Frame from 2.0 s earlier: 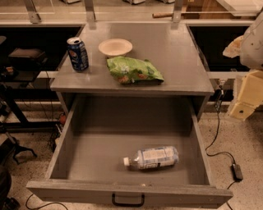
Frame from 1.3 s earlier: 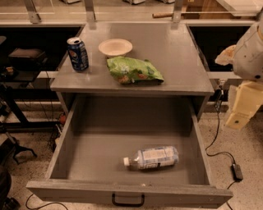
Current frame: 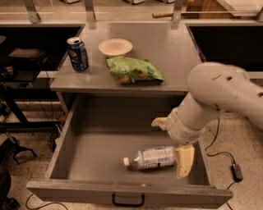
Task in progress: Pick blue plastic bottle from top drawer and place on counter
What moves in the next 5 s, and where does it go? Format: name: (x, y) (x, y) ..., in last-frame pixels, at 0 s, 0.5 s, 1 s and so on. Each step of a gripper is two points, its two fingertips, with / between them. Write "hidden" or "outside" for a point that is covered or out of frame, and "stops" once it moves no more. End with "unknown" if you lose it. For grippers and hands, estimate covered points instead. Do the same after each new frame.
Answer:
clear plastic bottle with blue label: (153, 158) (153, 158) (153, 158) (153, 158) (153, 158) (153, 158) (153, 157) (157, 149) (162, 134) (168, 119) (171, 99)
robot gripper with yellow fingers: (180, 177)/(152, 124) (174, 180)/(146, 131) (169, 178)/(141, 132) (164, 174)/(144, 138) (164, 174)/(146, 141) (162, 170)/(150, 143) (161, 166)/(153, 146) (164, 158)/(156, 138) (169, 144)/(162, 123) (174, 130)/(168, 108) (175, 110)/(172, 89)

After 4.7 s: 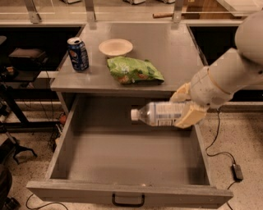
clear plastic bottle with blue label: (170, 114) (172, 92) (174, 69) (181, 62) (182, 63) (185, 58) (192, 57) (197, 58) (197, 60) (195, 63) (194, 64)
robot gripper with yellow fingers: (176, 125)/(170, 103) (175, 103)/(173, 83) (174, 80)/(177, 62) (178, 71)/(184, 55) (177, 71)/(184, 56) (179, 66)/(189, 53) (183, 63)/(195, 52) (187, 63)/(201, 55) (187, 64)/(204, 58) (184, 65)/(204, 63) (182, 66)/(204, 65)

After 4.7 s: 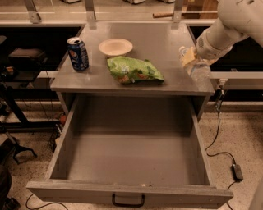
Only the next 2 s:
clear plastic bottle with blue label: (195, 64) (194, 65) (192, 66) (191, 69) (188, 73)
robot gripper with yellow fingers: (183, 65)/(204, 64) (182, 66)/(203, 66) (181, 68)/(203, 67) (177, 67)/(206, 67) (169, 63)/(219, 66)

